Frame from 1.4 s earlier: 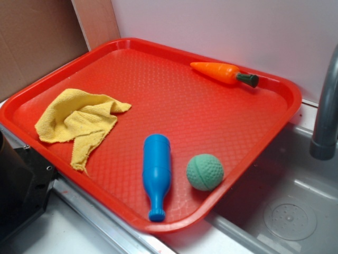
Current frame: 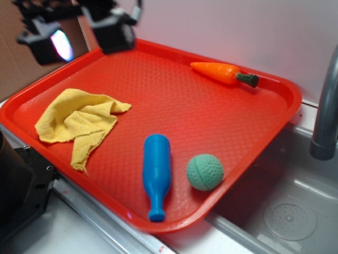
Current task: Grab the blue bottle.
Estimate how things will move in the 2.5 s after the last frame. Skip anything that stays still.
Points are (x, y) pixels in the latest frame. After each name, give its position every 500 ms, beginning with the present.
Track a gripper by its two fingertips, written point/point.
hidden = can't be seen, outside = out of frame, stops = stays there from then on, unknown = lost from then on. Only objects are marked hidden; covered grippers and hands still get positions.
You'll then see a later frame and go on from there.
blue bottle: (157, 171) (157, 171) (153, 173) (142, 152) (127, 117) (116, 88)
robot's right gripper: (69, 65)/(119, 56) (110, 120)/(161, 115) (128, 152)/(176, 148) (139, 163)/(176, 159) (133, 146)/(169, 143) (122, 73)/(154, 72)

